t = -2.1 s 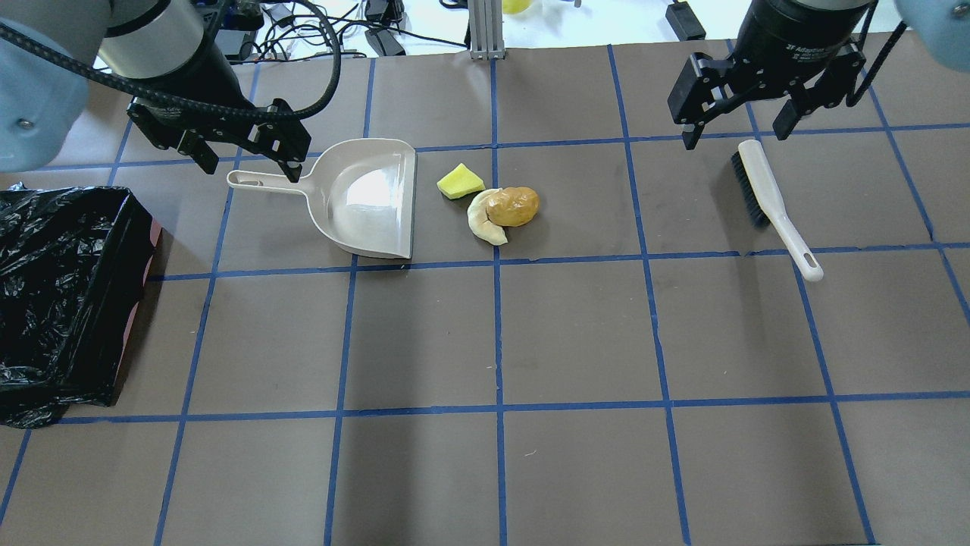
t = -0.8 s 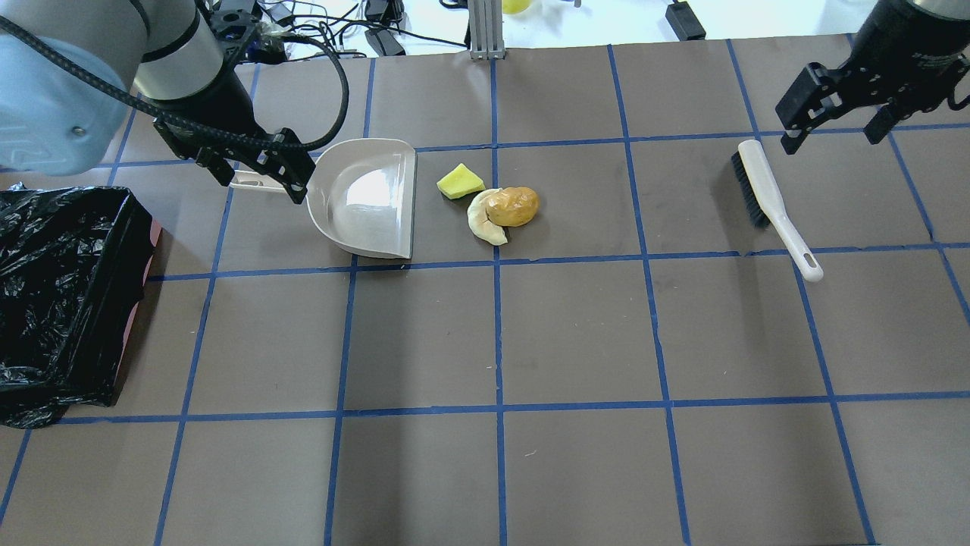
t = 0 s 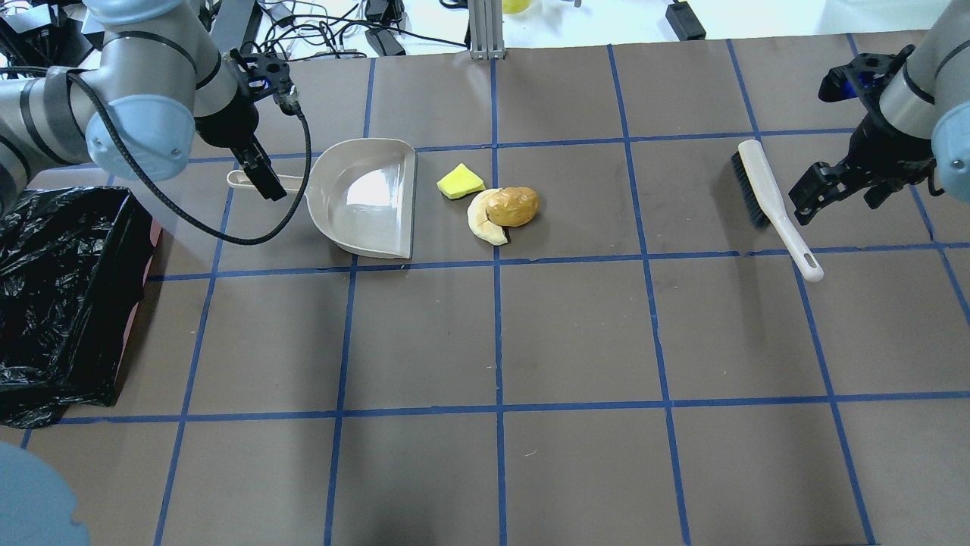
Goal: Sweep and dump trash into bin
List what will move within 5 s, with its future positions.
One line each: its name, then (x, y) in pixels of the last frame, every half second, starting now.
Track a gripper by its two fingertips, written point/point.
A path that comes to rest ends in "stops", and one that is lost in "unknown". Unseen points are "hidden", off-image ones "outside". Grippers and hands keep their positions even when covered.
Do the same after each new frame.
robot's left gripper: (257, 156)/(282, 198) (275, 149)/(281, 195) (279, 158)/(277, 203) (277, 165)/(275, 209) (278, 171)/(276, 206) (278, 180)/(277, 196) stops
robot's right gripper: (801, 218)/(866, 203) (792, 224)/(851, 207) (788, 228)/(843, 214) (785, 242)/(839, 232) (777, 250)/(828, 242) (778, 253)/(824, 246) (777, 256)/(818, 249) (780, 255)/(813, 250) (780, 254)/(813, 249) (788, 256)/(803, 254) (778, 241)/(794, 240)

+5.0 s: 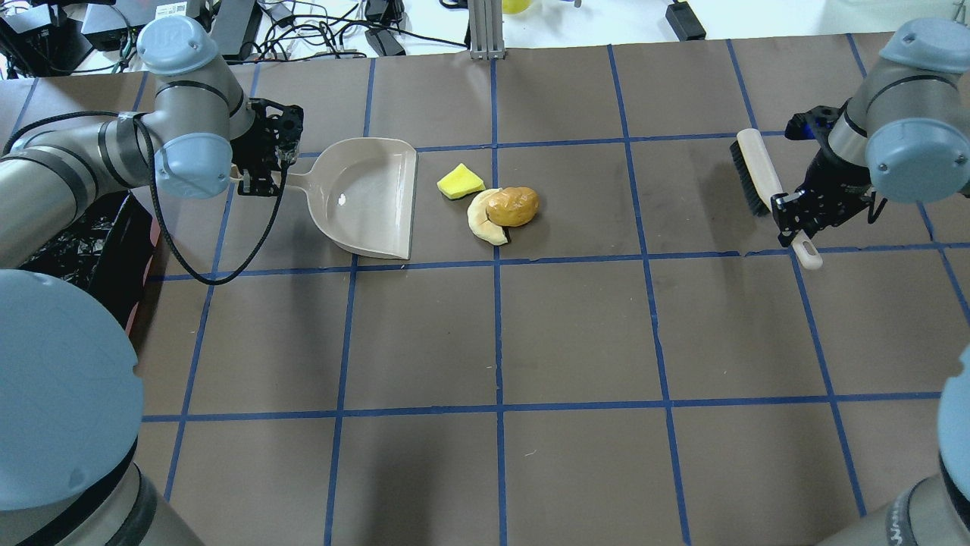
white brush with black bristles: (768, 191) (697, 181) (623, 195) (580, 211) (556, 223) (531, 235) (495, 222) (459, 214) (422, 213) (389, 217) (361, 228)
yellow sponge piece: (461, 182) (461, 182) (461, 182) (461, 182) (461, 182) (460, 182) (442, 177) (430, 174) hidden hidden (388, 161)
brown potato-like lump: (512, 206) (512, 206) (512, 206) (511, 206) (508, 206) (504, 206) (472, 204) (452, 203) hidden hidden hidden
pale crescent-shaped bread piece: (483, 218) (483, 218) (483, 218) (482, 218) (480, 217) (477, 217) (450, 216) (433, 215) hidden hidden hidden
robot's right gripper: (781, 242)/(797, 241) (694, 227)/(711, 228) (607, 243)/(623, 246) (561, 267)/(578, 269) (538, 287)/(555, 289) (519, 286)/(535, 289) (483, 271)/(499, 273) (445, 266)/(460, 269) (403, 258)/(418, 262) (371, 262)/(386, 267) (337, 271)/(353, 276)

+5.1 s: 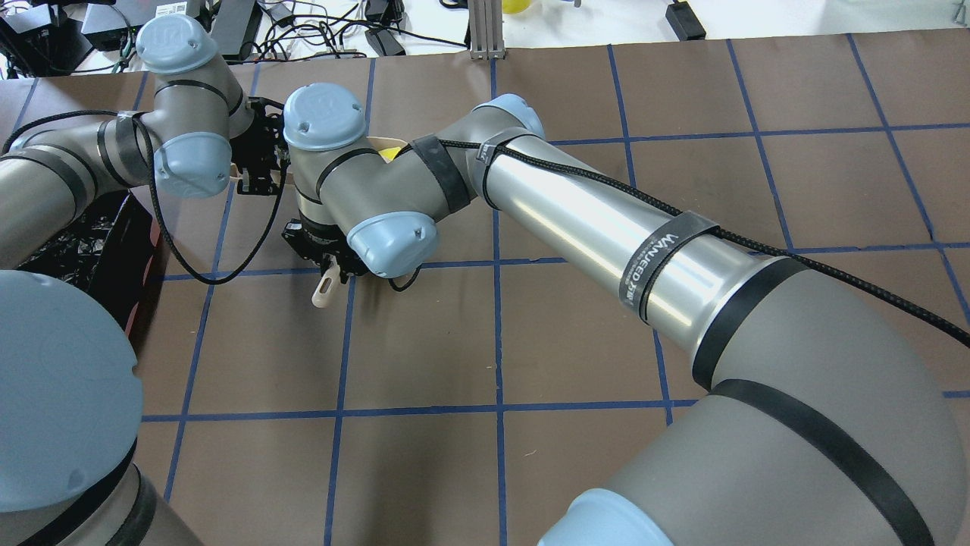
beige dustpan: (350, 196) (350, 196) (351, 194) (368, 171) (326, 135) (216, 141) (130, 167) (55, 199) (0, 221) hidden hidden
white brush with black bristles: (355, 231) (353, 230) (409, 191) (526, 143) (642, 128) (720, 138) (749, 153) (763, 168) (772, 179) stops
yellow sponge piece: (388, 161) (382, 162) hidden (400, 138) (351, 102) (251, 104) hidden hidden hidden (26, 315) (26, 315)
brown potato-like lump: hidden hidden (359, 192) (372, 166) (323, 132) (214, 134) hidden hidden hidden (92, 278) (92, 278)
pale crescent-shaped bread piece: hidden hidden (348, 214) (369, 199) (332, 170) (220, 176) hidden hidden hidden (52, 334) (53, 332)
robot's left gripper: (277, 178)/(275, 195) (278, 178)/(276, 195) (280, 177)/(278, 193) (296, 170)/(294, 187) (260, 160)/(260, 177) (147, 160)/(143, 177) outside outside outside outside outside
robot's right gripper: (330, 274)/(346, 279) (319, 277)/(334, 283) (387, 239)/(402, 245) (511, 193)/(528, 197) (635, 179)/(653, 181) (724, 185)/(741, 185) (772, 212)/(789, 213) (778, 227)/(795, 228) stops

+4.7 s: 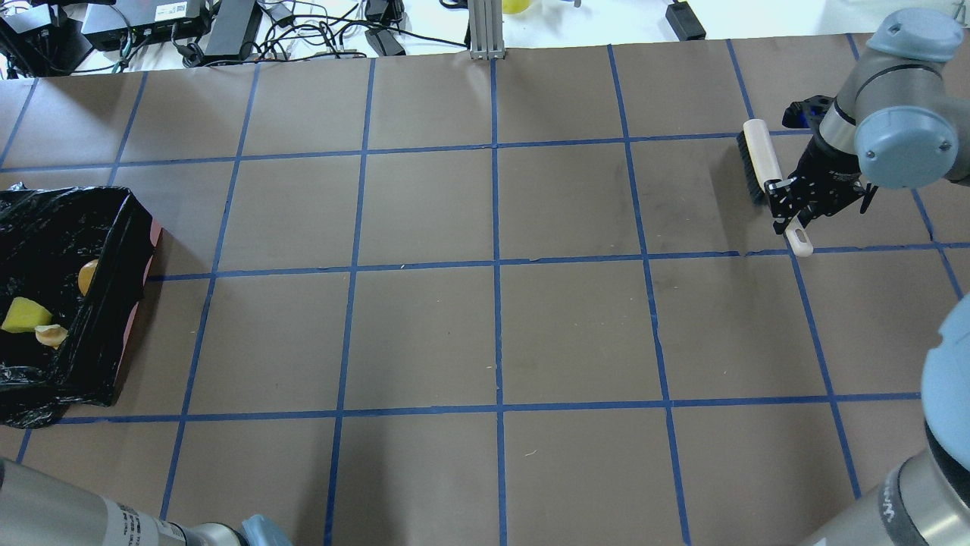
beige dustpan: hidden hidden hidden (159, 181) (238, 179) (319, 176) (346, 186) stops
robot's left gripper: outside outside outside (59, 146)/(48, 162) (197, 162)/(192, 178) (263, 157)/(261, 173) (276, 171)/(273, 187) (278, 175)/(275, 191) (276, 169)/(272, 196) (275, 144)/(272, 189) (249, 136)/(256, 185)
robot's right gripper: (778, 230)/(794, 230) (777, 232)/(794, 232) (770, 221)/(818, 220) (811, 174)/(882, 174) (799, 157)/(878, 155) (719, 167)/(793, 154) (697, 167)/(771, 155) (689, 168)/(762, 157) (679, 178)/(752, 165) stops

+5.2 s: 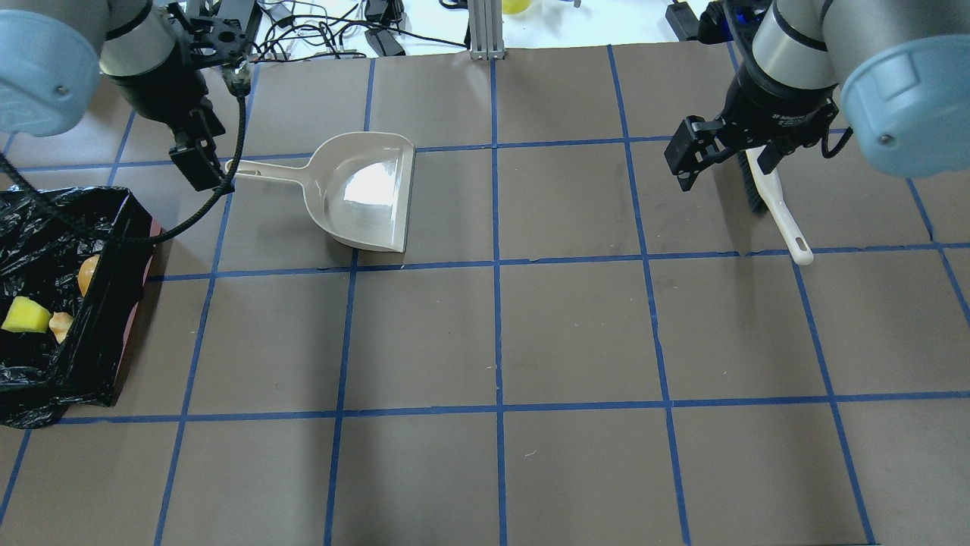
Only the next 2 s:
robot's left gripper: (219, 140)/(228, 193) (183, 160)/(213, 211) (163, 173)/(224, 203) (177, 198)/(253, 195) (205, 213)/(282, 200)

